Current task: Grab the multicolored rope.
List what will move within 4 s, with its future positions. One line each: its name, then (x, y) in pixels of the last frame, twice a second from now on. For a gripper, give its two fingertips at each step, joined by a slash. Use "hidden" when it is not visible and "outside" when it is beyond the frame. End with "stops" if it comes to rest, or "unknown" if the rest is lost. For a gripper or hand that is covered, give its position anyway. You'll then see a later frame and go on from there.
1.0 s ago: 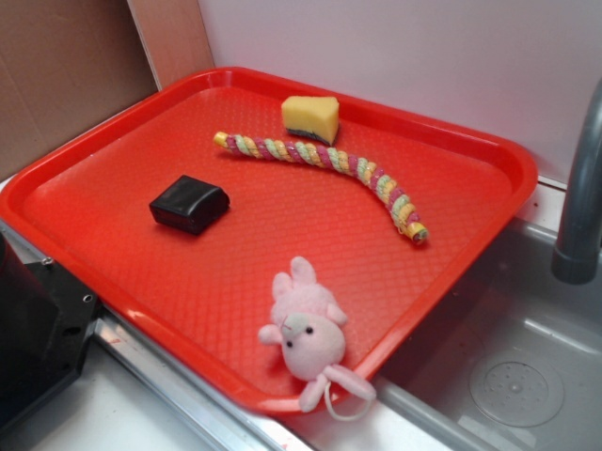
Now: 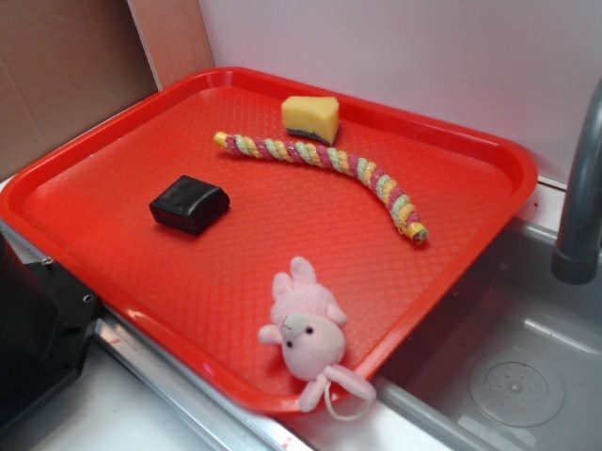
multicolored twisted rope: (336, 162) (336, 162) (336, 162) (336, 162) (336, 162) (338, 163) (340, 164) (315, 153) (190, 100)
robot's right gripper: outside (148, 46)/(225, 1) (211, 96)/(274, 54) (247, 149)/(303, 116) (259, 163)/(312, 135) (277, 157)/(306, 143) (283, 156)/(302, 146) (257, 104)/(282, 96) (180, 15)/(208, 11)

